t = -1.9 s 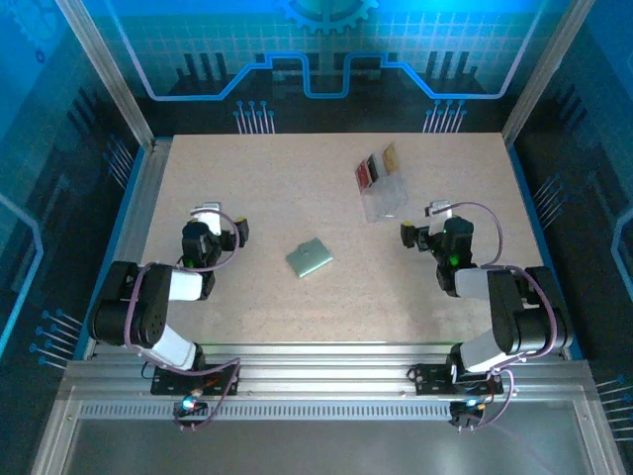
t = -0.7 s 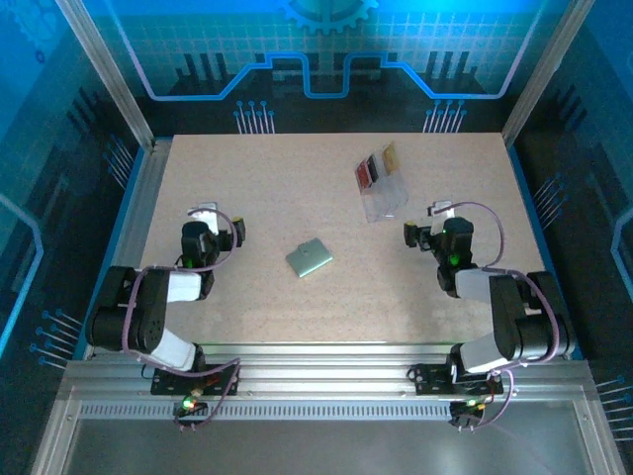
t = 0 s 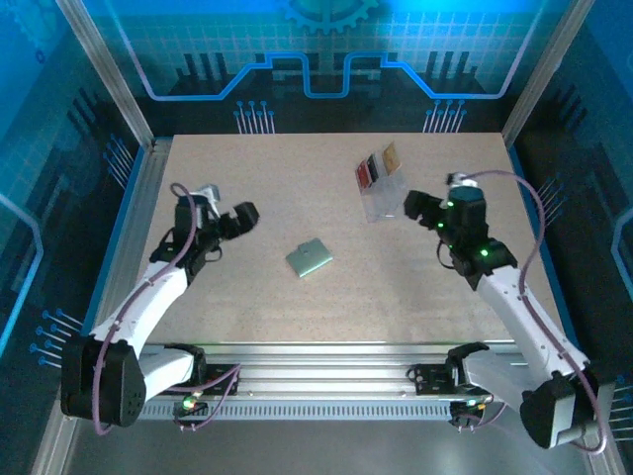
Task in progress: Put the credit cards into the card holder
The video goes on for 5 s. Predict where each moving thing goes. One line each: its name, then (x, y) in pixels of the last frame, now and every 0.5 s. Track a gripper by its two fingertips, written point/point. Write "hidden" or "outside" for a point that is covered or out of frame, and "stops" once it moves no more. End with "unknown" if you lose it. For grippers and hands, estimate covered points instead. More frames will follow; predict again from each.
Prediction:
mint green card holder: (309, 257) (309, 257) (309, 257) (312, 262) (316, 272) (317, 273) stops
robot's left gripper: (225, 222)/(253, 210) (286, 271)/(295, 265) (293, 273)/(295, 271) (293, 269)/(295, 267) (315, 244)/(319, 242) (298, 244)/(302, 242) (309, 259)/(310, 257) stops
robot's right gripper: (414, 195)/(443, 204) (341, 240)/(348, 240) (331, 242)/(332, 242) (335, 265)/(335, 265) (320, 302)/(322, 301) (330, 275)/(337, 273) (320, 268)/(328, 265) (316, 273)/(327, 269) (324, 268)/(324, 268) (347, 268)/(347, 268) (347, 266)/(356, 265)

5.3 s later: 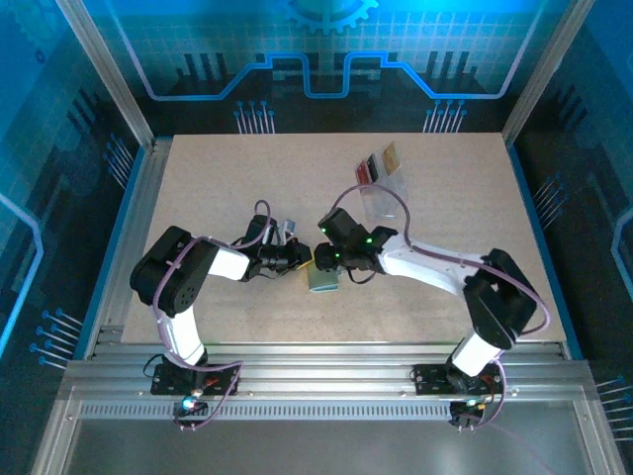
mint green card holder: (321, 272) (320, 273) (319, 274) (318, 274) (318, 275) (321, 274) (330, 273) (340, 271) (332, 271) (326, 271) (331, 270)
robot's left gripper: (312, 259)/(313, 258) (312, 259)/(313, 258) (312, 259)/(313, 258) (312, 259)/(313, 258) (311, 258)/(313, 257) (311, 259)/(314, 257) (315, 277)/(316, 276) (321, 276)/(324, 274) (304, 280)/(310, 275) (273, 293)/(283, 286) (291, 266)/(297, 264)
robot's right gripper: (322, 259)/(332, 257) (327, 269)/(337, 269) (332, 271)/(332, 271) (320, 273)/(327, 273) (323, 272)/(327, 273) (330, 271)/(330, 271) (341, 258)/(341, 258) (316, 265)/(317, 265) (304, 264)/(308, 264) (299, 271)/(308, 271) (317, 257)/(324, 256)

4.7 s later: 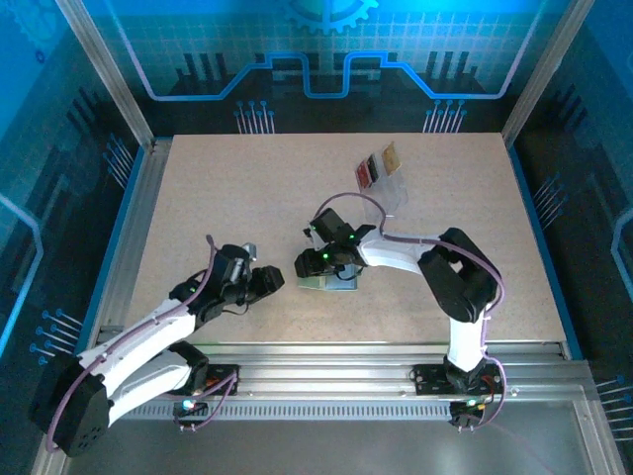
mint green card holder: (328, 271) (333, 269) (336, 270) (333, 274) (335, 274) stops
robot's left gripper: (271, 285)/(282, 279) (305, 256)/(310, 254) (319, 261)/(323, 260) (311, 280)/(314, 279) (312, 280)/(315, 279) (318, 278)/(320, 277) (319, 278)/(323, 276) (317, 278)/(324, 274) (306, 286)/(315, 282) (293, 282)/(304, 278) (287, 287)/(299, 282)
robot's right gripper: (300, 272)/(313, 270) (332, 254)/(333, 254) (338, 260)/(348, 258) (340, 261)/(352, 258) (342, 261)/(346, 260) (334, 260)/(334, 260) (325, 264)/(338, 261) (323, 262)/(338, 262) (309, 263)/(324, 264) (284, 258)/(299, 258) (298, 238)/(310, 237)

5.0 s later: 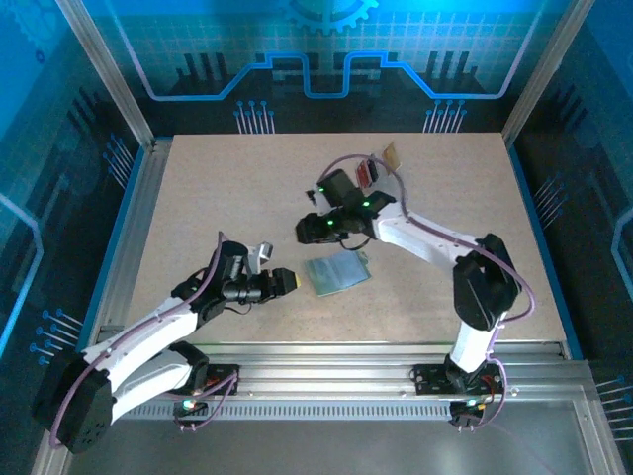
clear plastic card stand: (382, 188) (382, 188) (382, 188) (382, 188) (382, 188) (382, 188) (382, 190) (384, 207) (390, 224) stops
gold credit card: (391, 158) (391, 158) (391, 158) (391, 158) (391, 158) (392, 159) (394, 162) (396, 178) (401, 194) stops
red credit card: (363, 176) (363, 176) (363, 176) (363, 176) (363, 176) (364, 175) (366, 177) (367, 194) (371, 210) stops
black credit card: (373, 168) hidden hidden (373, 168) (373, 168) (373, 168) (374, 170) (375, 187) (380, 203) stops
robot's left gripper: (287, 288)/(299, 283) (302, 269)/(313, 263) (305, 267)/(317, 261) (296, 260)/(309, 254) (295, 259)/(308, 253) (295, 258)/(308, 252) (293, 260)/(305, 254) stops
robot's right gripper: (300, 238)/(311, 237) (337, 253)/(339, 253) (348, 261)/(359, 261) (399, 178)/(413, 180) (396, 186)/(406, 188) (400, 190)/(403, 190) (401, 191)/(401, 191) (403, 212)/(403, 212) (409, 229)/(412, 229) (402, 194)/(422, 195) (399, 193)/(419, 192)

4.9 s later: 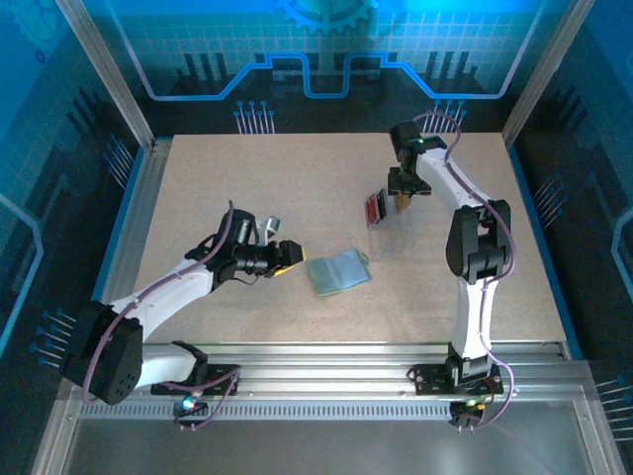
gold credit card: (402, 195) (406, 196) (410, 197) (412, 198) (413, 198) (414, 198) (416, 199) stops
red credit card: (372, 211) (376, 209) (379, 208) stops
black credit card: (382, 204) (386, 203) (389, 203) (391, 203) stops
robot's right gripper: (397, 191)/(418, 191) (404, 192)/(422, 191) (409, 193)/(422, 192) (413, 191)/(426, 190) (416, 191)/(425, 190) (419, 190)/(425, 189) (420, 188)/(423, 187) (419, 186)/(419, 186) (413, 188)/(413, 188) stops

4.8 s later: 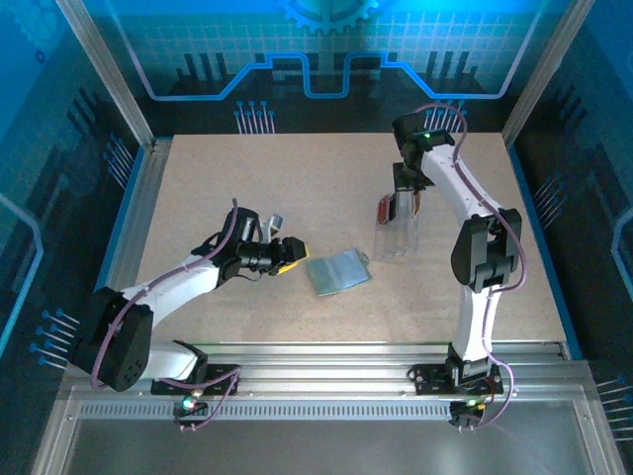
gold credit card: (416, 201) (414, 206) (411, 212) (408, 218) (406, 227) (404, 232) stops
robot's left gripper: (296, 261)/(308, 254) (296, 261)/(308, 253) (297, 261)/(309, 254) (298, 261)/(310, 254) (313, 252)/(323, 247) (367, 236)/(370, 234) (386, 238)/(387, 237) (384, 244)/(385, 244) stops
robot's right gripper: (413, 187)/(413, 187) (411, 185)/(411, 185) (417, 188)/(417, 188) (409, 212)/(409, 212) (408, 219)/(408, 219) (408, 220)/(408, 220) (408, 223)/(408, 223) (408, 224)/(408, 224) (403, 224)/(413, 225) (400, 232)/(413, 231) (404, 234)/(416, 231)

